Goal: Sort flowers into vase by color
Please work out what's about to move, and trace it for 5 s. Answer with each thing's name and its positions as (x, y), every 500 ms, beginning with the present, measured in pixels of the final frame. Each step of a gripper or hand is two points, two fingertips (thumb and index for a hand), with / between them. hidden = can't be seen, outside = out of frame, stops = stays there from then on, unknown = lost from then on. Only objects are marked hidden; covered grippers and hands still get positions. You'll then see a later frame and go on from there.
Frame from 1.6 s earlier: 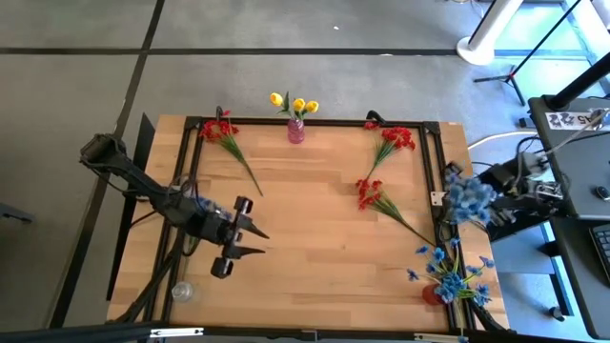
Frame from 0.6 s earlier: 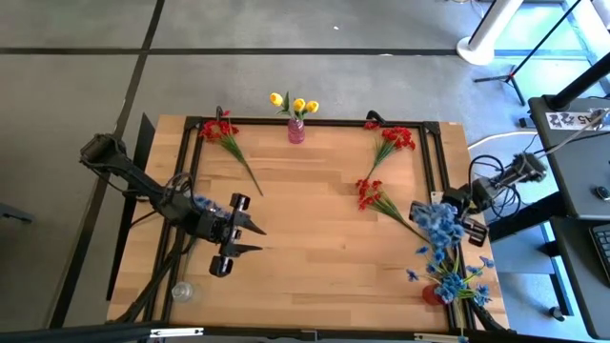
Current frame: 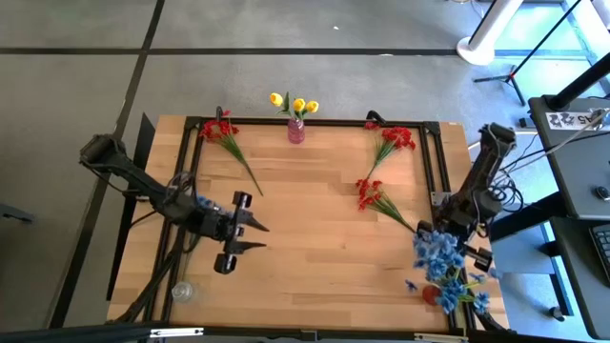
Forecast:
blue flower bunch: (438, 253) (445, 255) (452, 256) (456, 257) (450, 258) (444, 258) (442, 268) (450, 293) (458, 290) (452, 261) (442, 239)
blue flower bunch: (452, 290) (452, 292) (452, 295) (453, 297) (453, 297) (453, 297) (453, 298) (455, 300) (455, 298) (450, 278) (448, 265)
red vase: (433, 294) (433, 295) (433, 296) (433, 297) (433, 297) (433, 297) (433, 297) (434, 296) (433, 288) (429, 276) (429, 271)
robot's left gripper: (268, 232)/(265, 245) (272, 225)/(269, 238) (271, 225)/(269, 237) (272, 225)/(269, 237) (272, 226)/(269, 238) (275, 219)/(272, 231) (276, 216)/(273, 228) stops
robot's right gripper: (436, 266)/(436, 266) (452, 265)/(452, 265) (452, 276)/(451, 276) (455, 270)/(454, 270) (448, 281)/(447, 281) (443, 270)/(442, 270) (438, 278)/(438, 277) (448, 299)/(447, 299) (450, 295)/(449, 295) (448, 267)/(445, 266) (431, 241)/(423, 231)

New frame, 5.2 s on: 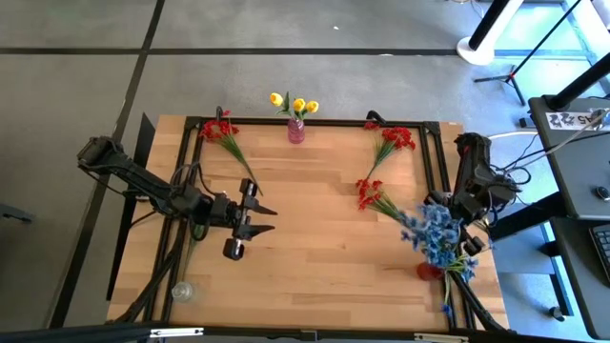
blue flower bunch: (437, 232) (437, 231) (437, 238) (442, 244) (448, 251) stops
robot's left gripper: (276, 215)/(274, 227) (277, 216)/(275, 228) (279, 214)/(277, 226) (281, 212)/(279, 224) (281, 212)/(279, 224) (281, 212)/(279, 224) (282, 229)/(278, 240) (296, 226)/(293, 236) (300, 217)/(296, 228) (298, 225)/(295, 236) (296, 240)/(291, 250)
robot's right gripper: (433, 243)/(423, 231) (437, 227)/(425, 213) (432, 244)/(425, 236) (432, 241)/(432, 240) (437, 249)/(437, 248) (440, 231)/(431, 221) (427, 196)/(422, 178) (418, 205)/(416, 187) (384, 193)/(390, 177) (392, 175)/(397, 160) (429, 198)/(433, 184)

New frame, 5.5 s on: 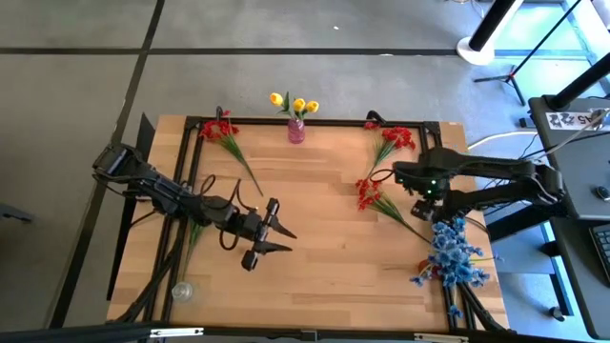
blue flower bunch: (451, 249) (451, 249) (451, 249) (451, 249) (451, 251) (437, 266) (423, 281) (417, 287) stops
blue flower bunch: (451, 272) (451, 272) (451, 272) (451, 272) (455, 272) (442, 286) (430, 299) (425, 305) stops
red vase: (430, 270) (430, 270) (430, 270) (430, 270) (429, 273) (419, 283) (408, 293) (404, 296) stops
robot's left gripper: (296, 239)/(292, 249) (295, 241)/(291, 251) (283, 266)/(278, 276) (264, 288)/(257, 298) (257, 291)/(250, 301) (251, 292)/(243, 302) (246, 262)/(243, 272) (218, 226)/(224, 230) (204, 223)/(211, 228) (198, 217)/(205, 222) (195, 224)/(202, 229)
robot's right gripper: (429, 211)/(436, 199) (415, 226)/(428, 218) (421, 257)/(433, 247) (417, 271)/(432, 256) (431, 282)/(447, 266) (405, 299)/(424, 286) (361, 262)/(377, 249) (331, 242)/(340, 222) (338, 223)/(348, 202) (346, 229)/(357, 209) (353, 232)/(363, 212)

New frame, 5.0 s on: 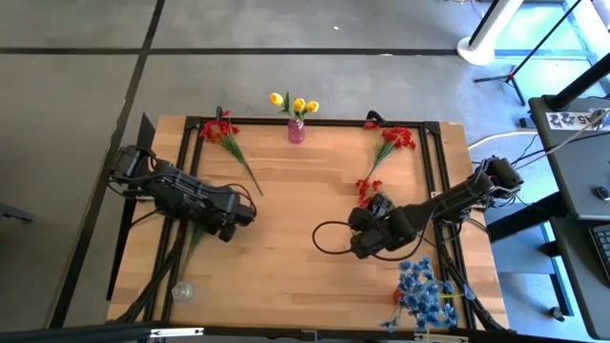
blue flower bunch: (200, 221) (219, 209) (238, 197) (284, 184) (298, 201) (289, 208) (298, 204) (305, 203) (346, 204) (394, 205) (442, 206)
robot's left gripper: (195, 224)/(202, 229) (193, 227)/(198, 232) (214, 218)/(214, 218) (290, 190)/(290, 190) (302, 206)/(302, 206) (294, 219)/(294, 220) (302, 211)/(302, 212) (273, 212)/(271, 223) (264, 246)/(259, 255) (293, 268)/(288, 279) (337, 298)/(334, 309)
robot's right gripper: (353, 232)/(363, 212) (353, 237)/(363, 216) (349, 222)/(359, 200) (314, 225)/(319, 202) (298, 222)/(298, 202) (306, 223)/(306, 204) (296, 223)/(295, 213) (299, 217)/(299, 216) (344, 189)/(344, 188) (402, 214)/(402, 213) (428, 229)/(427, 228)

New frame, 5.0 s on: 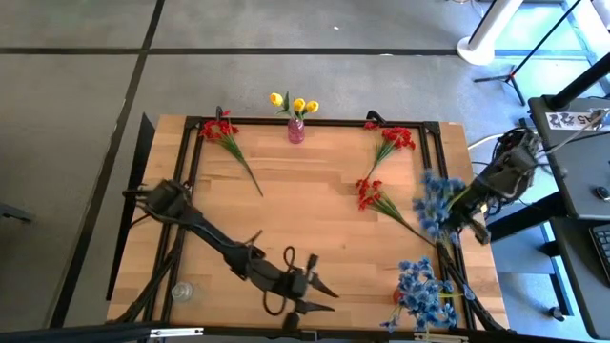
blue flower bunch: (417, 287) (417, 287) (417, 287) (419, 288) (424, 291) (428, 293) (429, 295) (428, 296) (426, 297) stops
blue flower bunch: (442, 206) (441, 226) (470, 248) (476, 256) (477, 255) (478, 255) (475, 259) (470, 268) (461, 278) (449, 278) (436, 279)
human hand: outside outside outside outside outside outside outside (42, 132)/(49, 140) (12, 41)/(10, 47) outside outside
robot's left gripper: (337, 298)/(334, 309) (357, 279)/(356, 289) (360, 266)/(360, 277) (363, 257)/(363, 267) (360, 267)/(360, 277) (359, 268)/(359, 278) (360, 267)/(360, 277) (361, 263)/(361, 273) (360, 264)/(361, 274) (360, 264)/(361, 274) (352, 245)/(354, 254)
robot's right gripper: (428, 229)/(427, 228) (424, 254)/(423, 253) (443, 273)/(443, 272) (431, 280)/(431, 280) (442, 279)/(442, 279) (442, 278)/(441, 277) (451, 284)/(450, 283) (439, 288)/(438, 287) (435, 300)/(435, 299) (423, 294)/(421, 292) (419, 293)/(413, 283)

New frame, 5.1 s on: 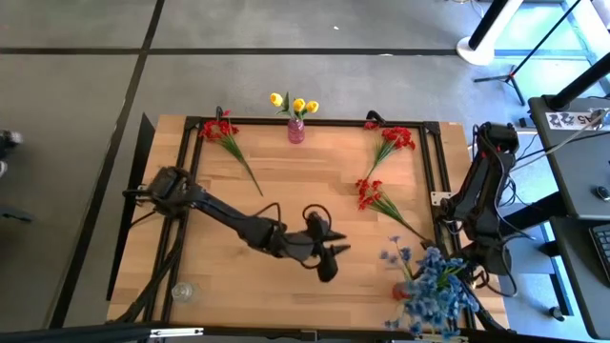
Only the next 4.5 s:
blue flower bunch: (422, 298) (422, 297) (421, 293) (417, 284) (418, 282) (419, 282) (421, 280) (425, 278) stops
blue flower bunch: (428, 311) (429, 312) (427, 308) (422, 297) (422, 295) (423, 295) (424, 293) (427, 291) stops
blue flower bunch: (434, 279) (435, 281) (433, 276) (429, 269) (428, 267) (430, 265) (430, 263) stops
red flower bunch: (229, 145) (229, 145) (229, 145) (229, 144) (234, 140) (259, 138) (284, 156) (293, 174) (300, 183) (303, 187)
robot's left gripper: (346, 237)/(349, 245) (301, 204)/(308, 208) (247, 172)/(255, 172) (233, 153)/(240, 151) (237, 148)/(242, 147) (263, 146)/(263, 146) (280, 179)/(280, 179) (284, 198)/(285, 198) (288, 203)/(289, 204) (290, 207)/(290, 207)
robot's right gripper: (420, 295)/(413, 282) (423, 297)/(411, 275) (423, 294)/(411, 269) (418, 285)/(409, 260) (416, 282)/(408, 257) (418, 284)/(409, 259) (417, 278)/(409, 255) (432, 286)/(421, 265) (439, 275)/(427, 256) (439, 244)/(430, 223)

